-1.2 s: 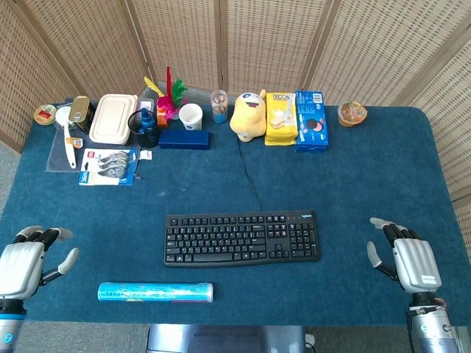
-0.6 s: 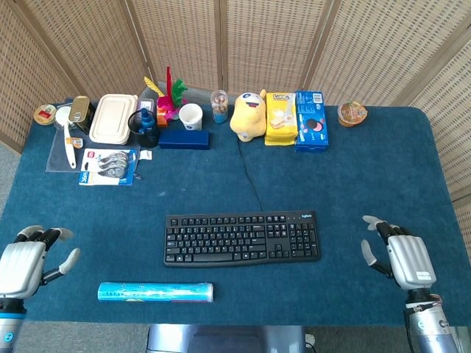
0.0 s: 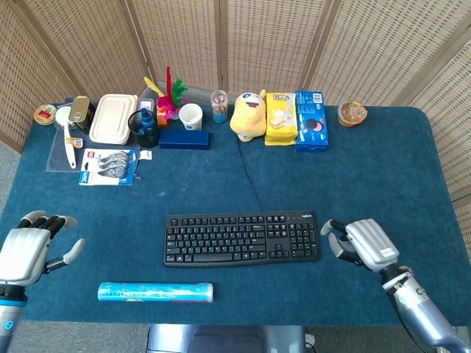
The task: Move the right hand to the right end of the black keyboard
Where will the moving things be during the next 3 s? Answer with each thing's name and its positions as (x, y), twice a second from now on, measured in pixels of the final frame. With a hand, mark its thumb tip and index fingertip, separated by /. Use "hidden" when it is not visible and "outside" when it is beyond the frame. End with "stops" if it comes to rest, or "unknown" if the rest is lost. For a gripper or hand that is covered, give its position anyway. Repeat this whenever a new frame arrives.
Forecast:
right robot hand: (331, 235)/(322, 233) (310, 241)/(304, 245) (306, 242)/(303, 246) (307, 242)/(304, 245) (307, 243)/(304, 246) (311, 240)/(308, 241) (316, 232)/(311, 228)

